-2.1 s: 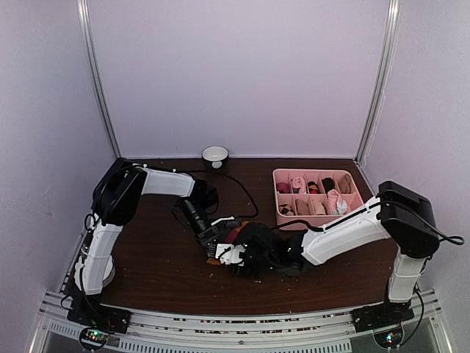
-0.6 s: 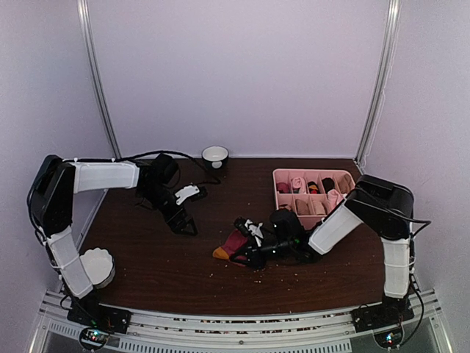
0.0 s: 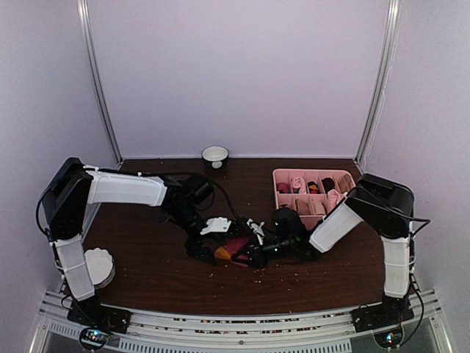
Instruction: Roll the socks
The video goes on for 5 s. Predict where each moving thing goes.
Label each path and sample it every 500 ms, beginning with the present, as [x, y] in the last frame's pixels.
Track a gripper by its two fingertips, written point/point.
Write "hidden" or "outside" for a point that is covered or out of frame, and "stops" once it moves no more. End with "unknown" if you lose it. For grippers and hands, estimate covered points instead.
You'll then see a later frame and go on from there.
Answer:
robot's left gripper: [225, 245]/[216, 264] [230, 246]/[221, 265] [228, 253]/[226, 258] [224, 264]/[223, 267] [222, 263]/[222, 265] [219, 264]/[219, 265] [218, 264]/[218, 265] [218, 263]/[219, 263] [218, 263]/[219, 263] [215, 259]/[218, 260] [198, 212]/[203, 233]
robot's right gripper: [236, 261]/[237, 259] [237, 261]/[237, 260] [236, 261]/[238, 259] [246, 261]/[250, 257] [260, 257]/[274, 247] [264, 247]/[279, 242] [285, 232]/[310, 224] [242, 268]/[258, 246] [224, 268]/[228, 256] [226, 263]/[227, 259] [230, 259]/[231, 258]

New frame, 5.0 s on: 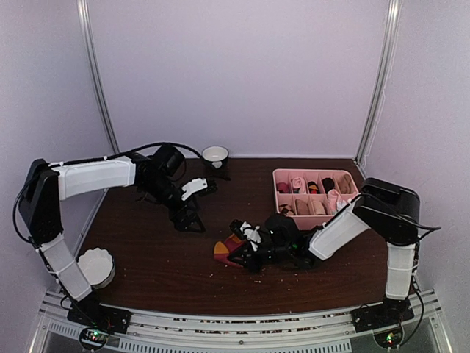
maroon and orange socks: [230, 251] [234, 250] [236, 249] [238, 250] [239, 250] [235, 254] [231, 259] [226, 261] [224, 258] [226, 257] [229, 257]
robot's left gripper: [198, 210]/[203, 231] [224, 231]/[216, 255] [228, 248]/[220, 264] [229, 252]/[227, 257] [228, 258]/[227, 260] [225, 264]/[225, 265] [222, 268]/[222, 269] [217, 268]/[217, 272] [206, 237]/[204, 252] [218, 249]/[213, 265] [220, 254]/[217, 263]
robot's right gripper: [230, 259]/[231, 258] [235, 257]/[235, 257] [236, 257]/[236, 257] [237, 256]/[240, 254] [256, 265]/[263, 258] [246, 279]/[252, 265] [229, 271]/[233, 258] [228, 271]/[229, 268] [227, 266]/[228, 264] [230, 263]/[231, 262] [229, 262]/[230, 261]

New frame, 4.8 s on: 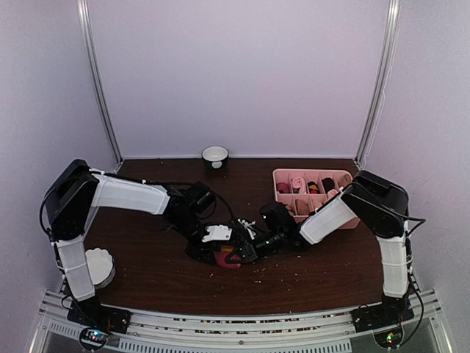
maroon and orange socks: [228, 257] [231, 257] [234, 261] [226, 268] [223, 267] [221, 265] [220, 257] [213, 243] [205, 230] [198, 219] [193, 217]
robot's left gripper: [219, 252]/[216, 264] [224, 257]/[224, 259] [226, 263]/[226, 264] [219, 270]/[220, 270] [216, 271]/[217, 272] [202, 230]/[205, 246] [191, 209]/[190, 231] [207, 213]/[201, 237] [202, 209]/[194, 233] [194, 193]/[184, 221] [176, 192]/[160, 231]
robot's right gripper: [230, 262]/[231, 262] [234, 261]/[239, 260] [254, 269]/[261, 261] [231, 276]/[234, 262] [226, 276]/[227, 268] [225, 268]/[226, 265] [226, 257]/[227, 257] [208, 231]/[209, 231] [198, 224]/[199, 225] [197, 211]/[197, 213] [197, 213]/[197, 214]

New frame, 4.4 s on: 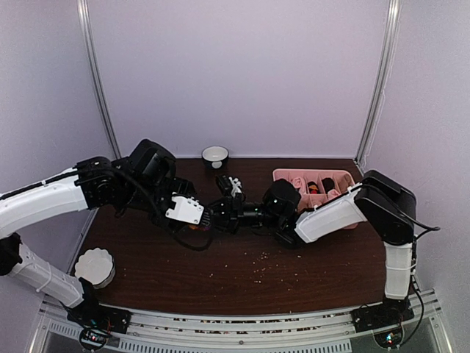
maroon and orange socks: [200, 220] [194, 218] [189, 215] [185, 212] [188, 203] [190, 193] [194, 184] [196, 180] [194, 187] [194, 191] [253, 186]
robot's left gripper: [195, 194]/[186, 222] [181, 184]/[167, 223] [182, 186]/[171, 219] [184, 190]/[174, 220] [186, 182]/[181, 204] [184, 183]/[183, 189] [184, 164]/[185, 168] [195, 190]/[194, 192] [195, 196]/[194, 198] [192, 200]/[190, 203] [173, 189]/[177, 209]
robot's right gripper: [196, 212]/[196, 214] [197, 212]/[197, 215] [192, 216]/[193, 218] [186, 216]/[187, 218] [185, 204]/[185, 206] [194, 195]/[194, 211] [226, 176]/[242, 179] [212, 192]/[225, 183] [195, 187]/[208, 176] [197, 183]/[198, 182] [245, 184]/[247, 183]

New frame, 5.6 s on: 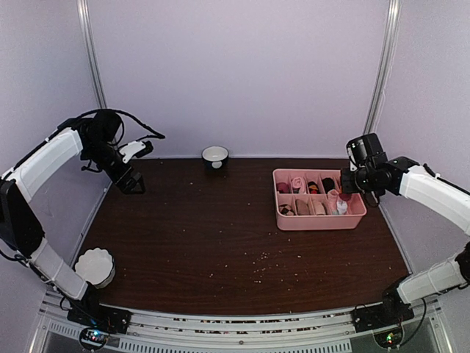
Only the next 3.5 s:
maroon and orange socks: [347, 188] [358, 195] [353, 202] stops
robot's left gripper: [130, 176]/[144, 192] [126, 182]/[141, 200] [122, 179]/[137, 197] [105, 168]/[124, 188] [89, 174]/[113, 181] [106, 192]/[128, 197] [106, 187]/[129, 194] [105, 186]/[128, 193]
robot's right gripper: [347, 181]/[349, 181] [359, 188]/[361, 188] [353, 198]/[355, 198] [342, 189]/[367, 189] [347, 176]/[372, 180] [360, 189]/[385, 195] [360, 189]/[385, 194] [353, 184]/[378, 185]

